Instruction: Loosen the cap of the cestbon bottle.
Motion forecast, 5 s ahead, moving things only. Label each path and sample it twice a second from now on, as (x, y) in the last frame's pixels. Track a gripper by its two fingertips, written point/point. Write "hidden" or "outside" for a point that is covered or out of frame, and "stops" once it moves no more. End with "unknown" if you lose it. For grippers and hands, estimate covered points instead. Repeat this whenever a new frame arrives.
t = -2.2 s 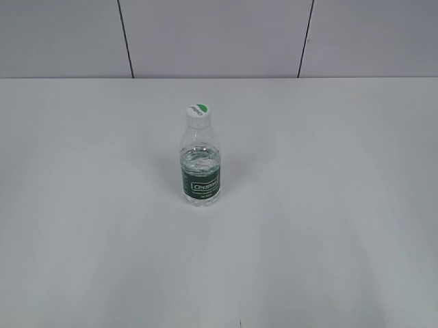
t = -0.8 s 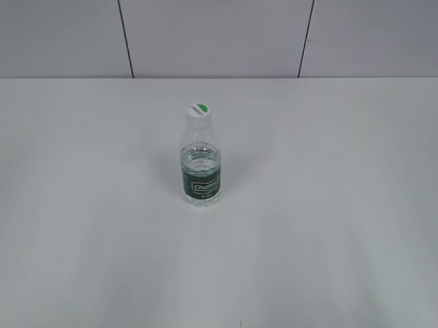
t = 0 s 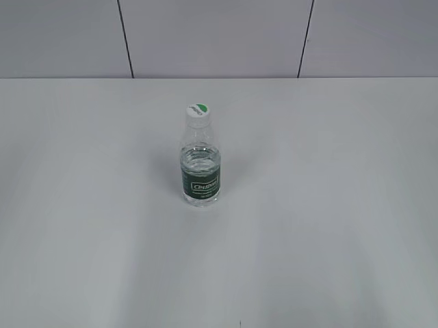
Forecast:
robot's left gripper: outside outside (13, 61)/(30, 64) (107, 132)/(117, 137) (126, 160)/(134, 166) (129, 164)/(137, 171) (126, 162)/(146, 181) (146, 157)/(159, 180) (170, 158)/(174, 180) (208, 166)/(210, 191) (219, 166)/(222, 190)

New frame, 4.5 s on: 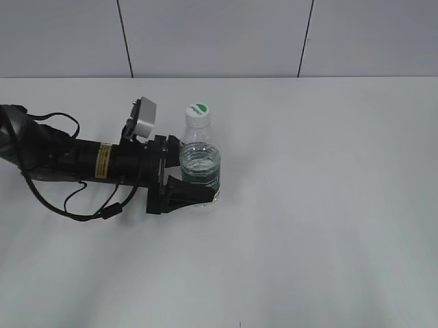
Cestbon water bottle: (201, 159) (201, 159) (201, 159) (201, 159) (201, 157) (209, 159) (221, 163) (222, 162) (223, 156) (223, 154) (222, 162)
robot's left gripper: (209, 166)/(211, 191) (219, 167)/(222, 191) (219, 166)/(222, 189) (218, 162)/(223, 185) (220, 167)/(222, 183) (227, 170)/(229, 188) (240, 174)/(242, 191) (240, 175)/(242, 193) (242, 159)/(244, 178) (241, 170)/(242, 189) (241, 173)/(242, 193)

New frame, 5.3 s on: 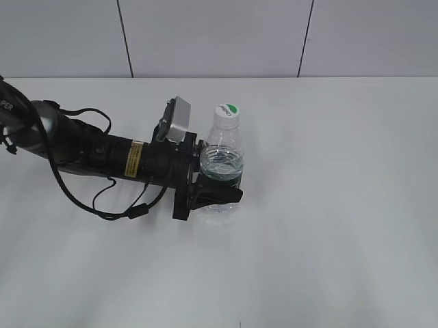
robot's right gripper: outside outside outside outside outside (409, 74)/outside (280, 62)/(314, 71) (230, 81)/(263, 89) (210, 93)/(244, 100) (213, 98)/(246, 103) (207, 114)/(240, 118)

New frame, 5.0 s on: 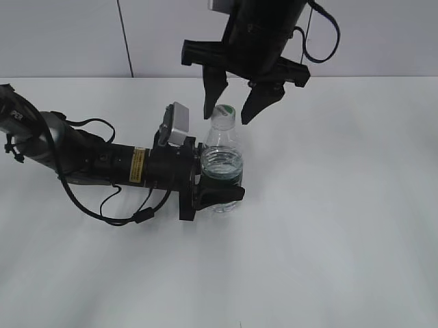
robot's right gripper: (207, 114)/(240, 118) (208, 118)/(239, 121) (212, 119)/(236, 121) (215, 119)/(234, 115) (214, 122)/(228, 113) (215, 124)/(222, 111) (218, 126)/(219, 110) (227, 126)/(221, 109) (231, 126)/(219, 110) stops

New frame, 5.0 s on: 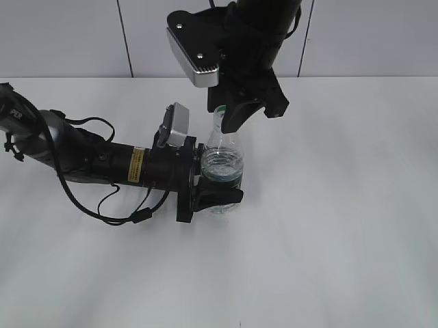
robot's right gripper: (231, 126)/(218, 110) (233, 128)/(217, 107) (221, 108)/(215, 84) (214, 91)/(219, 70) (213, 57)/(241, 53) (220, 81)/(253, 85) (213, 88)/(246, 95) (208, 103)/(240, 109) (207, 117)/(238, 123) (206, 114)/(235, 120) (205, 115)/(233, 120)

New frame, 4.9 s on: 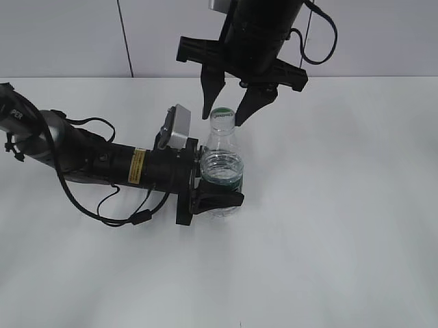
robot's right gripper: (205, 114)/(234, 120) (208, 115)/(231, 119) (209, 118)/(230, 117) (213, 122)/(227, 112) (217, 123)/(222, 109) (221, 123)/(218, 107) (225, 122)/(219, 105) (228, 123)/(221, 105) (226, 128)/(217, 103) stops

